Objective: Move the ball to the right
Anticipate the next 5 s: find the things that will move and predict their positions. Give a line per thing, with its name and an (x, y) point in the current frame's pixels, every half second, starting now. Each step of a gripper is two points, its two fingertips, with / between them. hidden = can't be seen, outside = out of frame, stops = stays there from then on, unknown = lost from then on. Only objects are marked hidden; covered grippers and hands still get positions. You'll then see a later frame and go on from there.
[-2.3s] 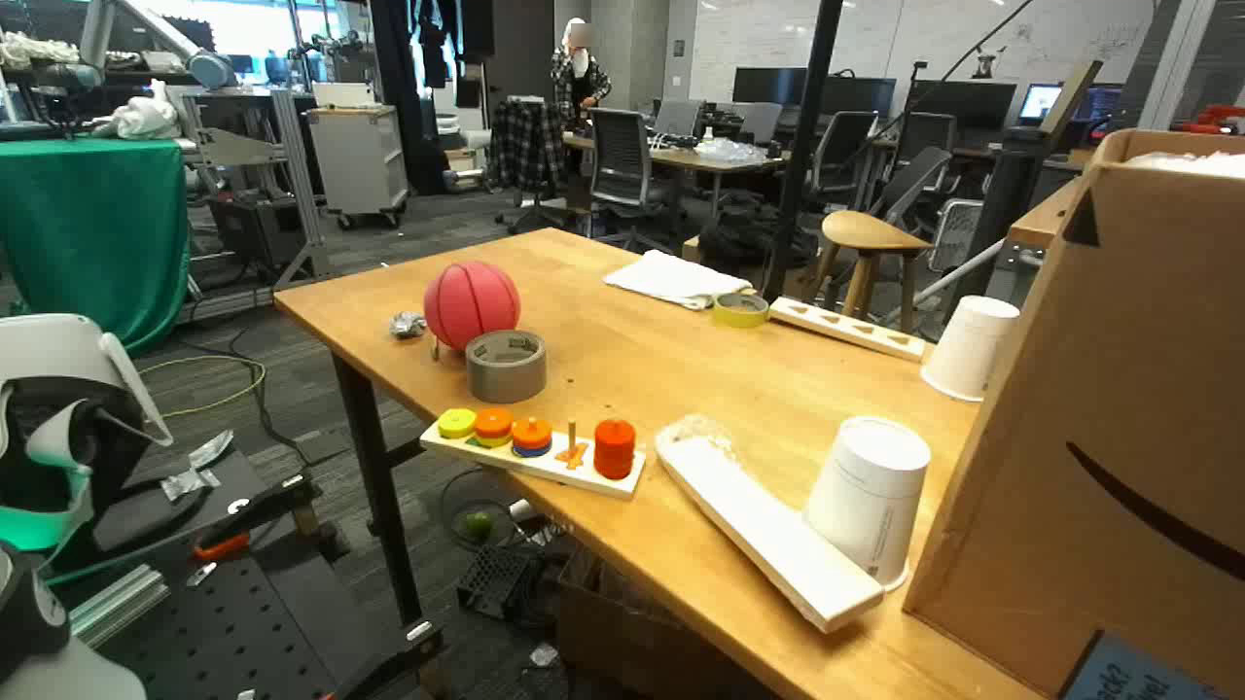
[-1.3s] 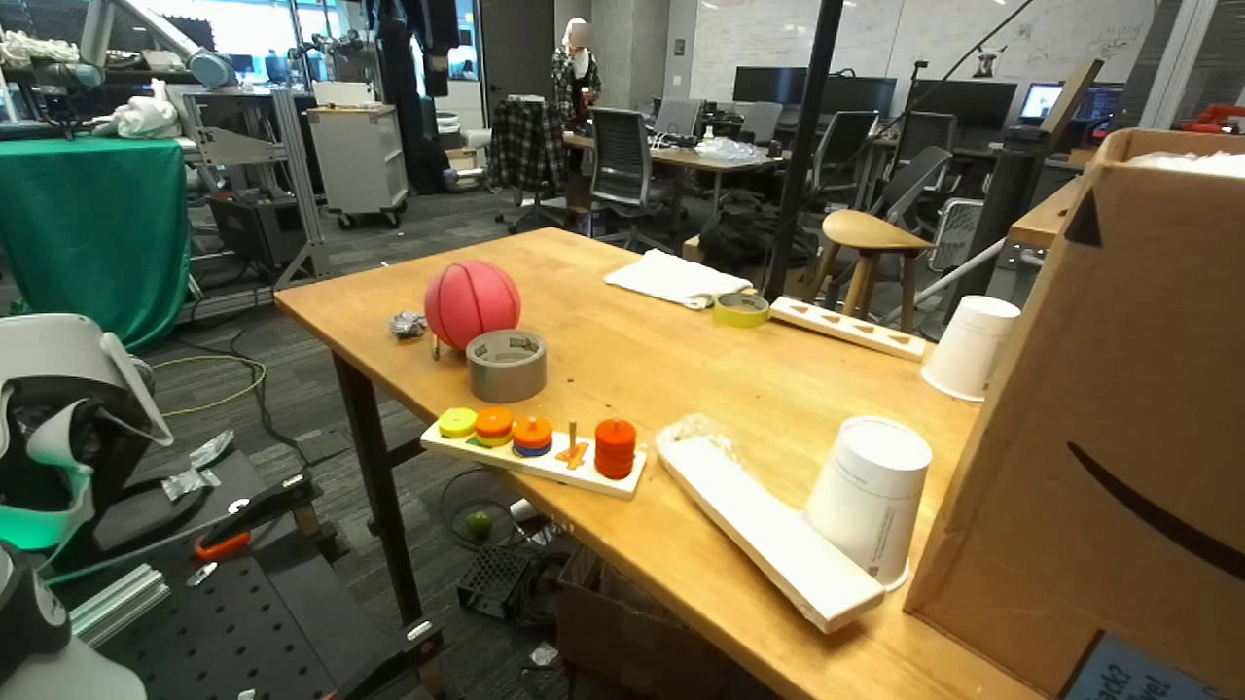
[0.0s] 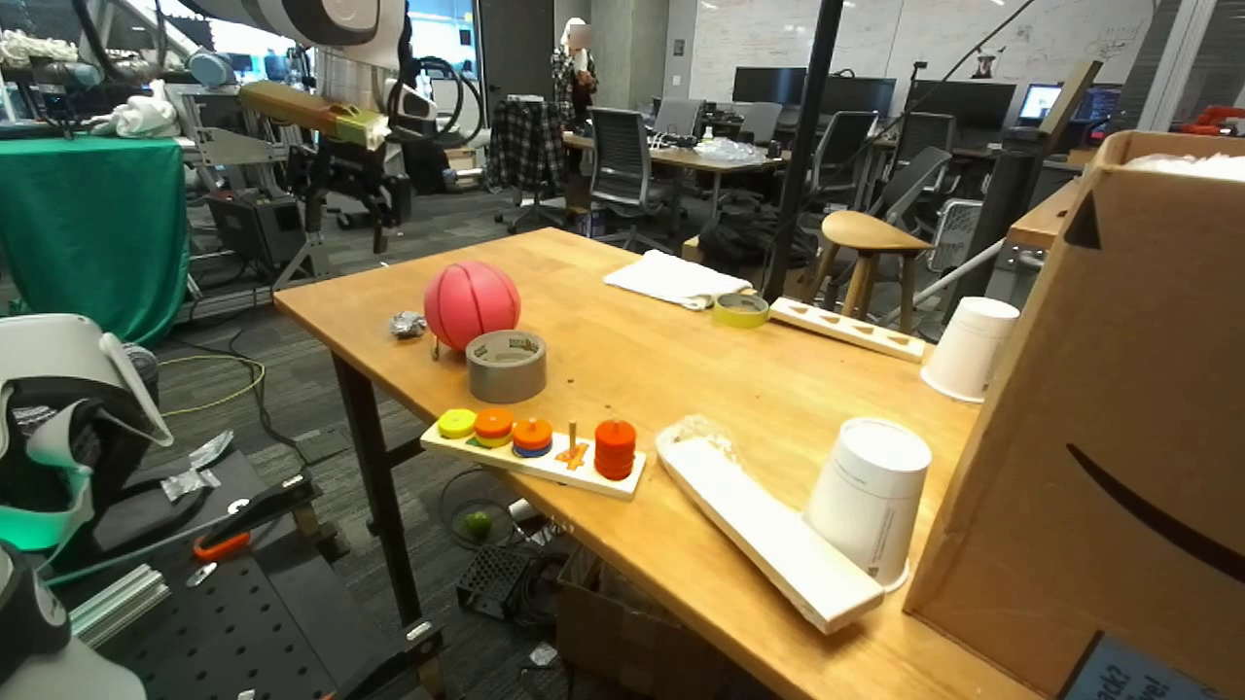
pink basketball: (473, 307) (473, 307) (538, 302) (620, 296) (666, 287) (652, 276) (644, 271) (667, 276) (695, 286) (734, 302) (812, 317)
gripper: (378, 250)/(316, 232) (393, 296)/(330, 275) (544, 251)/(479, 249) (628, 145)/(564, 153) (504, 140)/(445, 135) (513, 159)/(458, 149) (539, 186)/(489, 172) (583, 223)/(538, 210) (627, 258)/(585, 244) (721, 273)/(677, 262) (825, 134)/(763, 158)

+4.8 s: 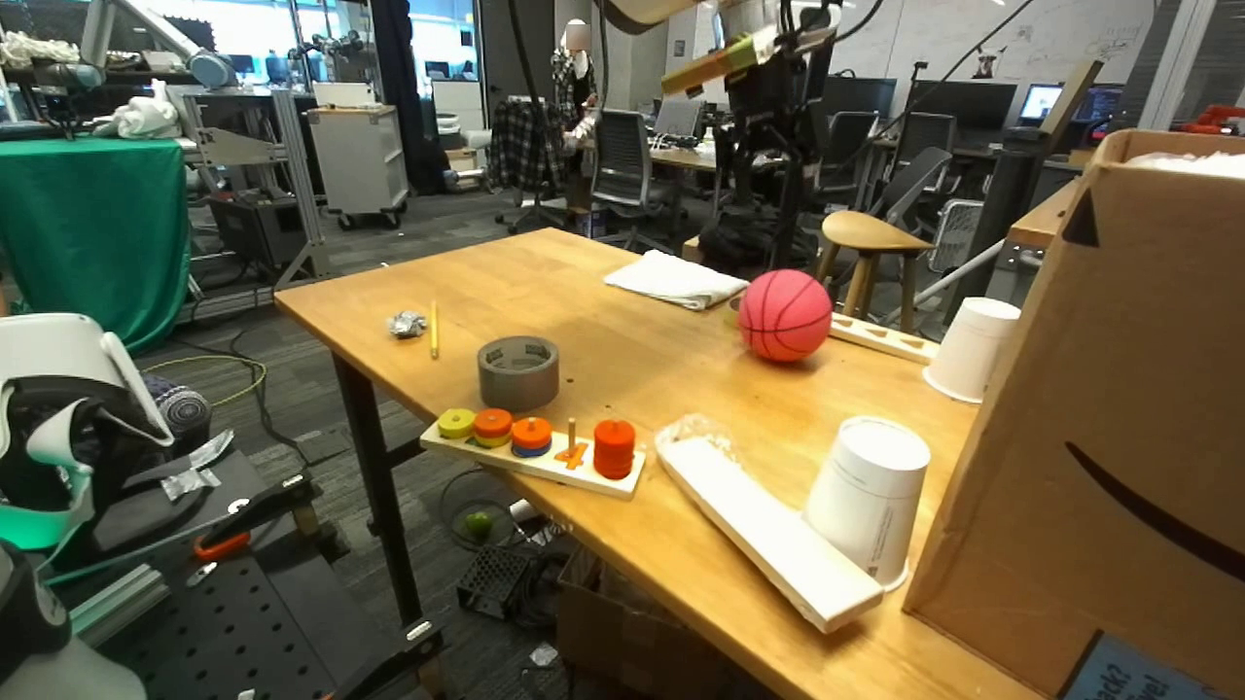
pink basketball: (784, 315) (852, 321) (879, 331) (859, 323) (842, 316) stops
gripper: (803, 205)/(746, 211) (735, 91)/(680, 115) (622, 146)/(574, 151) (624, 188)/(576, 187) (657, 241)/(607, 233) (701, 280)/(651, 268) (743, 258)/(687, 254) (749, 249)/(694, 253) (793, 245)/(734, 260) (786, 258)/(729, 275) (802, 284)/(743, 300)

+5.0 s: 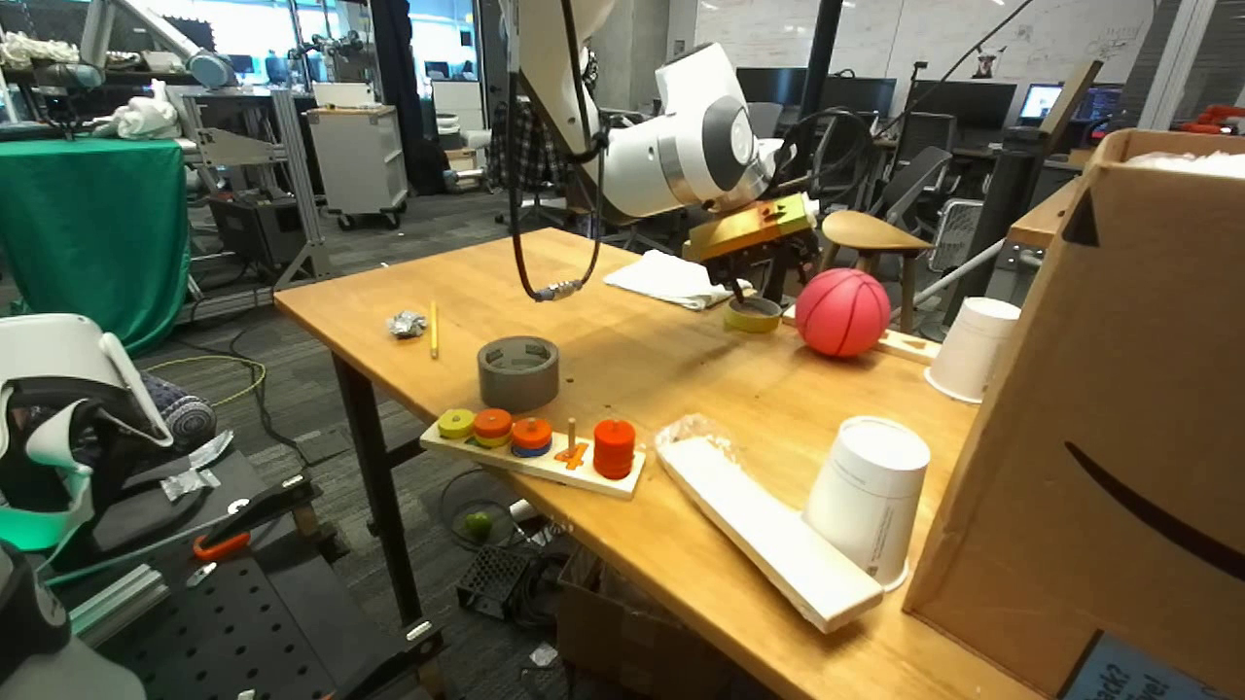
pink basketball: (842, 313) (897, 336) (872, 339) (792, 329) (755, 325) (794, 328) (853, 337) (871, 333) (839, 322) (885, 341) (943, 364)
gripper: (802, 284)/(743, 300) (957, 280)/(877, 310) (1067, 153)/(966, 224) (813, 77)/(748, 136) (658, 156)/(603, 183) (655, 213)/(600, 226) (709, 258)/(651, 267) (752, 287)/(692, 292) (786, 305)/(726, 303) (886, 282)/(813, 290) (1052, 128)/(943, 189)

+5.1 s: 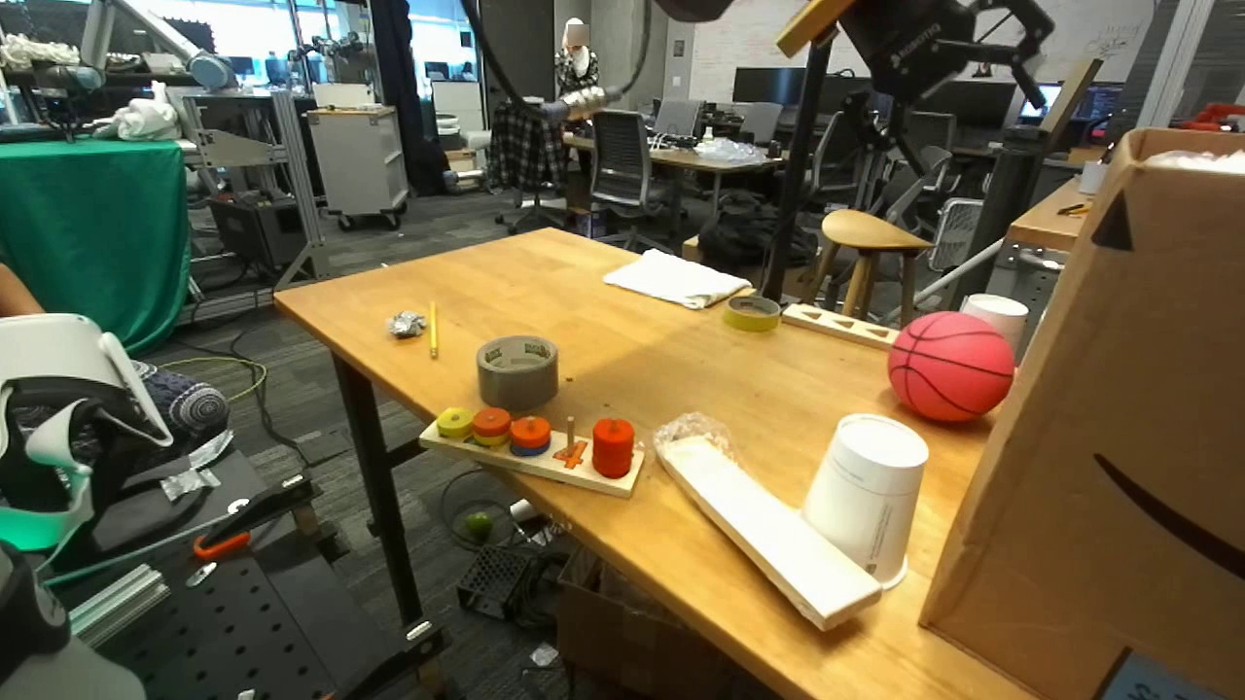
pink basketball: (951, 367) (888, 376) (825, 384) (783, 390) (827, 387) (871, 384) (910, 386) (873, 394) (819, 398) (859, 395) (898, 393)
gripper: (1042, 108)/(933, 173) (811, 77)/(741, 131) (726, 125)/(664, 162) (679, 235)/(617, 243) (630, 280)/(571, 269) (632, 287)/(578, 271) (680, 300)/(622, 287) (741, 317)/(676, 309) (773, 344)/(704, 334) (754, 357)/(687, 343) (757, 370)/(688, 356)

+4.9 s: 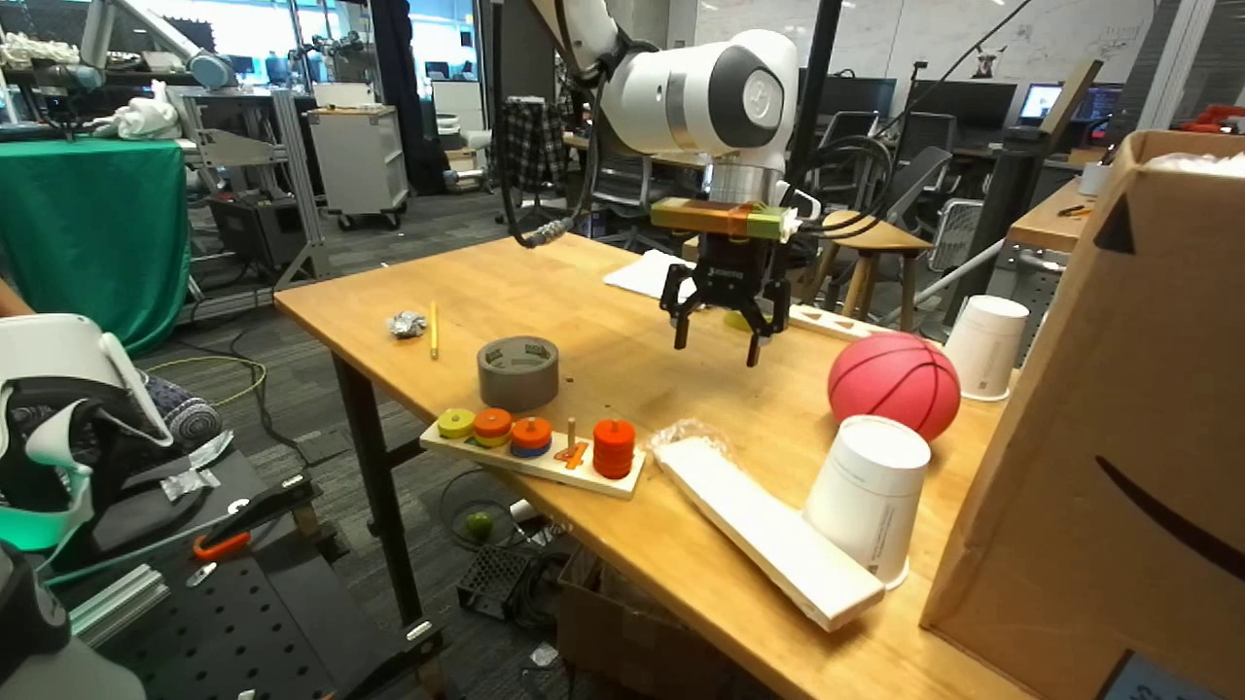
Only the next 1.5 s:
pink basketball: (895, 393) (914, 392) (934, 391) (902, 386)
gripper: (751, 367)/(684, 352) (840, 387)/(758, 381) (900, 368)/(809, 371) (856, 331)/(774, 333)

